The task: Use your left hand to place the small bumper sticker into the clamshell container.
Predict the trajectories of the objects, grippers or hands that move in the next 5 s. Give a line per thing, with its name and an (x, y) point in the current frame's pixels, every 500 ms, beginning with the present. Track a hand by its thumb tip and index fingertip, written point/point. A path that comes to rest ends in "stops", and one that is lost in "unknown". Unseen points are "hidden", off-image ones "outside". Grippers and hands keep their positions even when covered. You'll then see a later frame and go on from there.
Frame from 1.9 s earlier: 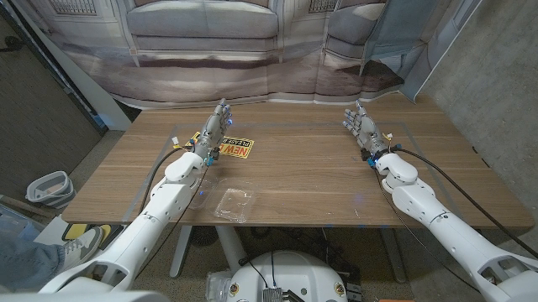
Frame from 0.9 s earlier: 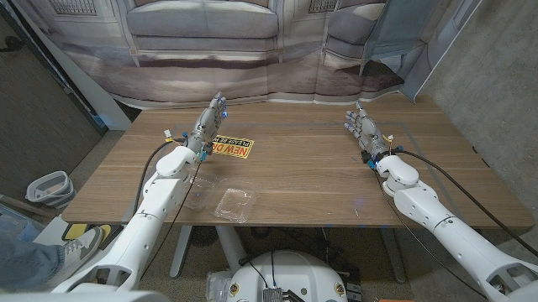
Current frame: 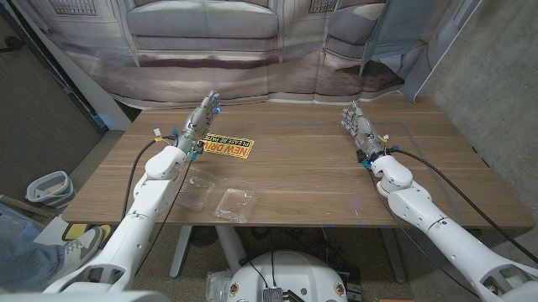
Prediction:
left robot hand: (212, 91)/(218, 96) (212, 93)/(216, 96) (211, 94)/(214, 96) (210, 96)/(211, 96) (206, 98)/(204, 98) (203, 102)/(202, 101) (209, 107)/(205, 104) (214, 110)/(209, 107) (218, 112)/(210, 107) (222, 115)/(211, 108) (222, 117)/(211, 109)

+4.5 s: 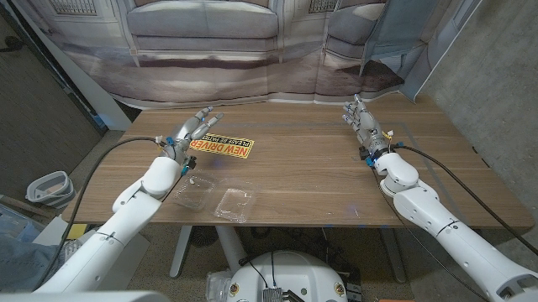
left robot hand: (222, 115)/(211, 108) (222, 117)/(211, 109) (223, 118)/(210, 110) (224, 120)/(210, 110) (225, 121)/(210, 111) (225, 122)/(210, 111) (227, 124)/(211, 112) (228, 126)/(212, 112) (228, 126)/(212, 113) stops

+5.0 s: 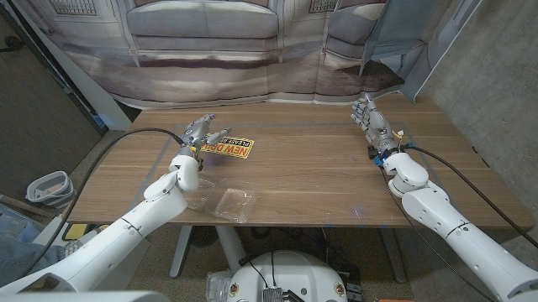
left robot hand: (230, 129)/(214, 116) (232, 133)/(218, 119) (234, 135)/(220, 121) (236, 137)/(222, 123) (238, 139)/(224, 126) (239, 142)/(226, 129) (240, 144)/(228, 131) (241, 145)/(230, 133) stops

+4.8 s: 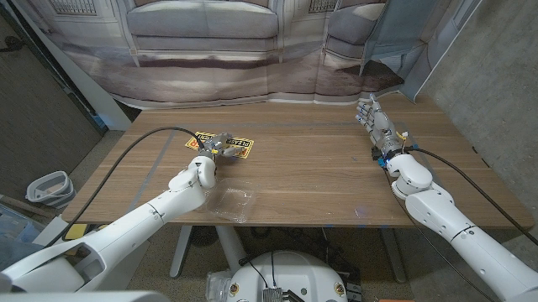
yellow bumper sticker: (219, 145) (219, 144) (219, 143) (218, 143) (218, 142) (217, 139) (217, 136) (218, 133) (219, 131) stops
left robot hand: (242, 148)/(232, 137) (238, 148)/(232, 136) (235, 148)/(231, 135) (233, 148)/(230, 134) (231, 146)/(230, 133) (231, 140)/(230, 130) (231, 137)/(230, 127) (230, 134)/(229, 125) (230, 132)/(229, 122) stops

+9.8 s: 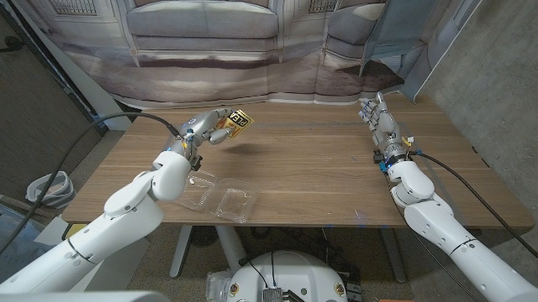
yellow bumper sticker: (227, 125) (225, 127) (223, 130) (221, 132) (219, 135) (218, 137) (217, 140) (217, 143) (219, 143) (219, 146) (217, 148)
left robot hand: (230, 130)/(233, 113) (229, 132)/(232, 115) (227, 135)/(232, 117) (226, 137)/(231, 119) (225, 141)/(229, 121) (225, 144)/(227, 123) (223, 147)/(226, 126) (221, 150)/(225, 128) (219, 150)/(226, 129) (218, 151)/(225, 132) (215, 154)/(224, 134)

